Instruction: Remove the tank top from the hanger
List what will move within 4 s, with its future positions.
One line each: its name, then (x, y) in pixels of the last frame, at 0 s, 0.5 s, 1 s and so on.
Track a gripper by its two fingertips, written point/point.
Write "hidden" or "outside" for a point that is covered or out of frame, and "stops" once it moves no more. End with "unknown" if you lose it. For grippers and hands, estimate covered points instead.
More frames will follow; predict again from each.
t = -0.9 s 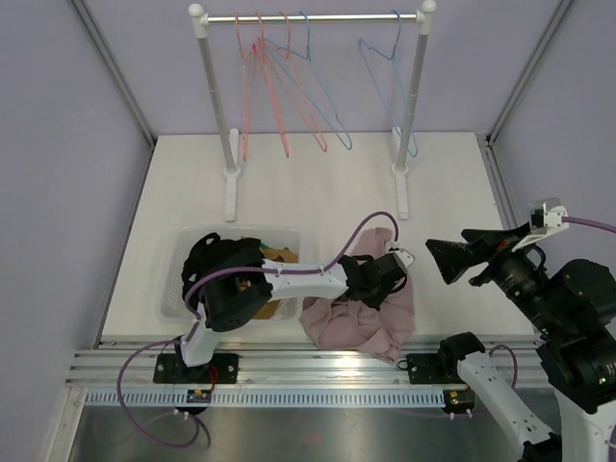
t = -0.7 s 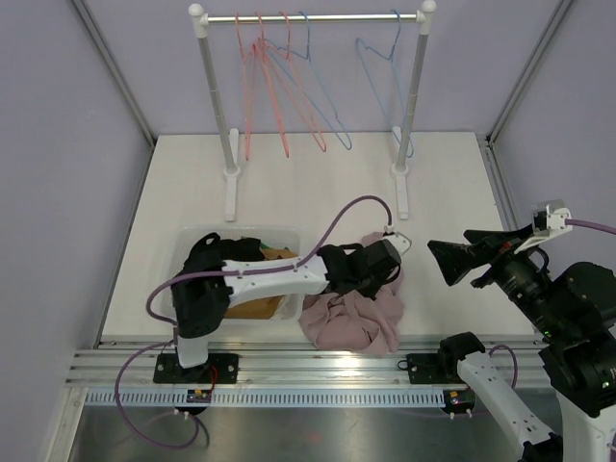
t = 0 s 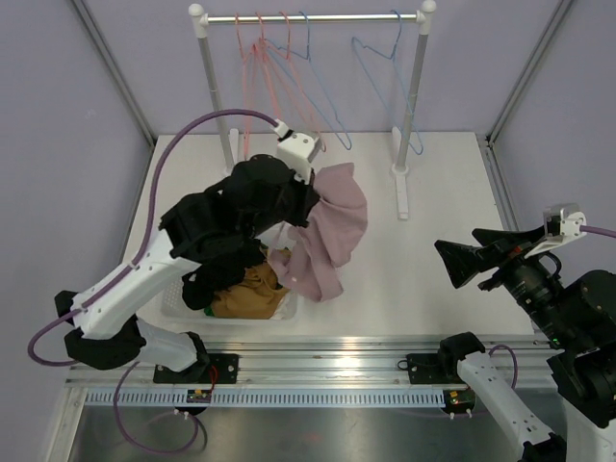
pink tank top: (321, 234) (258, 255) (248, 274) (251, 283) (253, 282) (256, 274) stops
white laundry basket with clothes: (232, 274) (232, 274) (232, 274) (232, 274) (237, 275) (246, 275) stops
robot's left gripper: (317, 197)/(317, 197) (246, 230)/(246, 230) (209, 257)/(209, 257) (225, 278)/(226, 278) (216, 265)/(238, 271) (189, 233)/(229, 231) (151, 235)/(193, 226) stops
robot's right gripper: (439, 239)/(474, 228) (437, 240)/(472, 228) (431, 239)/(465, 226) (420, 240)/(451, 226) (418, 242)/(449, 226) (426, 223)/(462, 218) (450, 232)/(493, 233) (454, 238)/(497, 239) (451, 234)/(494, 235)

